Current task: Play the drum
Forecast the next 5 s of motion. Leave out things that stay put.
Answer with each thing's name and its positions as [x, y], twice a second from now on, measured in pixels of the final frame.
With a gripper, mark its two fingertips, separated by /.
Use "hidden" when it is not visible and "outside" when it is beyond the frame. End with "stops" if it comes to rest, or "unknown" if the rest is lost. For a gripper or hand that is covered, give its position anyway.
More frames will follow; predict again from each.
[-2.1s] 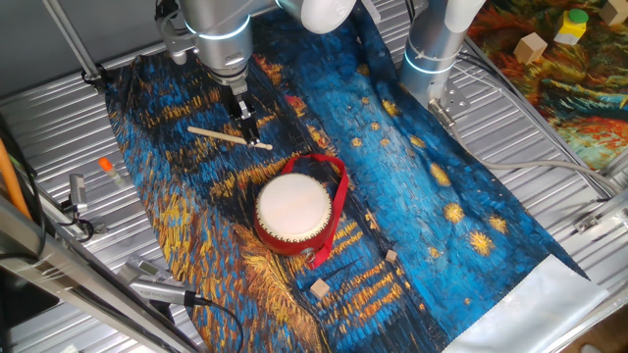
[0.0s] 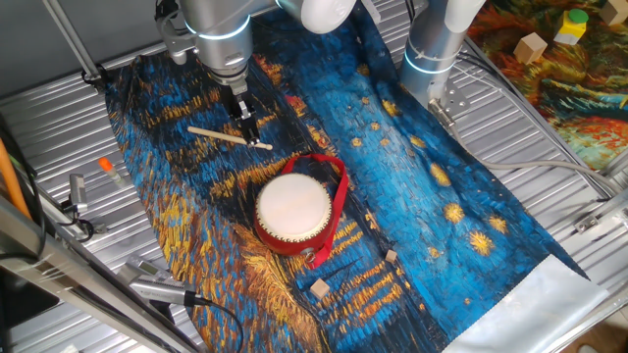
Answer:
gripper: [252, 146]/[234, 115] [251, 146]/[234, 115] [249, 143]/[238, 122] [243, 135]/[243, 133] [242, 133]/[242, 133] [238, 101]/[238, 101] [229, 75]/[229, 75] [221, 97]/[221, 97] stops

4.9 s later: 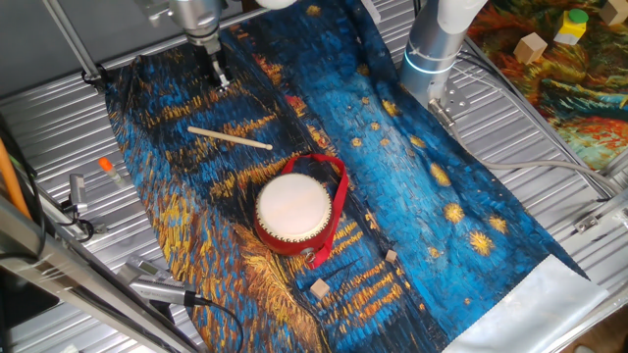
wooden drumstick: [231, 138] [231, 138] [231, 138] [231, 138] [231, 138] [231, 138] [230, 128] [229, 118] [224, 117] [216, 138] [225, 159]
gripper: [221, 97]/[221, 97] [221, 97]/[221, 97] [219, 106]/[219, 106] [210, 125]/[210, 125] [213, 129]/[213, 129] [211, 135]/[211, 135] [210, 143]/[207, 135] [209, 137]/[207, 130] [204, 127]/[203, 124] [190, 154]/[189, 151] [198, 174]/[198, 170]

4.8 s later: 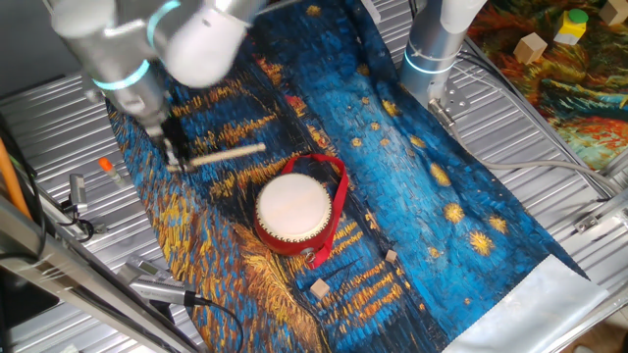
wooden drumstick: [216, 158] [238, 161] [254, 191] [255, 191] [252, 188] [248, 186] [245, 178] [244, 161] [243, 155] stops
gripper: [193, 171]/[192, 167] [213, 173]/[212, 169] [227, 204]/[226, 200] [230, 204]/[229, 200] [227, 185]/[226, 180] [225, 200]/[224, 195] [220, 190]/[219, 186] [215, 177]/[214, 173] [218, 172]/[217, 168] stops

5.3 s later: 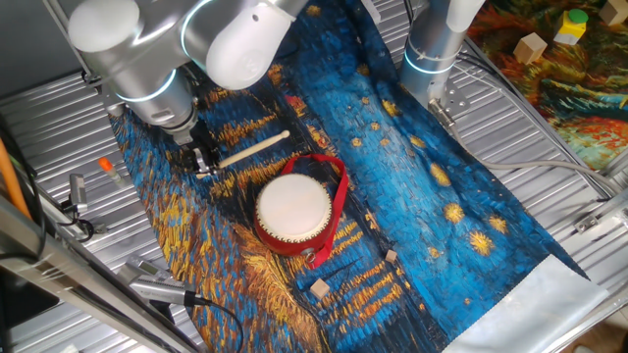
wooden drumstick: [243, 155] [243, 155] [243, 156] [243, 156] [243, 157] [242, 160] [241, 162] [235, 187] [232, 204] [226, 207] [219, 210]
gripper: [218, 172]/[217, 167] [218, 172]/[217, 167] [218, 172]/[217, 167] [218, 172]/[217, 167] [218, 172]/[216, 167] [218, 171]/[216, 167] [221, 181]/[218, 177] [213, 207]/[211, 202] [205, 219]/[204, 214] [206, 221]/[204, 210] [207, 222]/[203, 206]

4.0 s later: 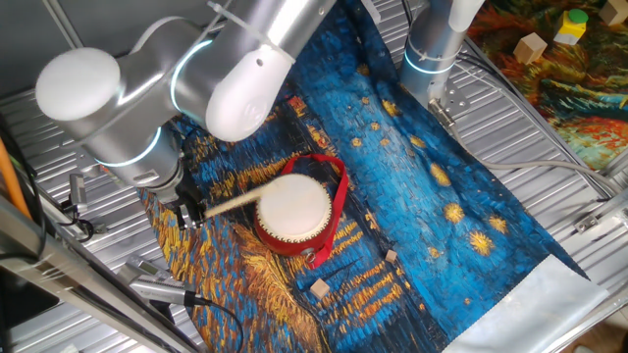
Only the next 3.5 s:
wooden drumstick: [232, 204] [226, 207] [219, 210] [213, 213] [207, 217] [201, 220] stops
gripper: [205, 219]/[204, 214] [206, 221]/[204, 210] [207, 222]/[203, 206] [206, 222]/[203, 206] [208, 221]/[204, 205] [207, 222]/[203, 206] [210, 205]/[206, 191] [222, 160]/[222, 160]

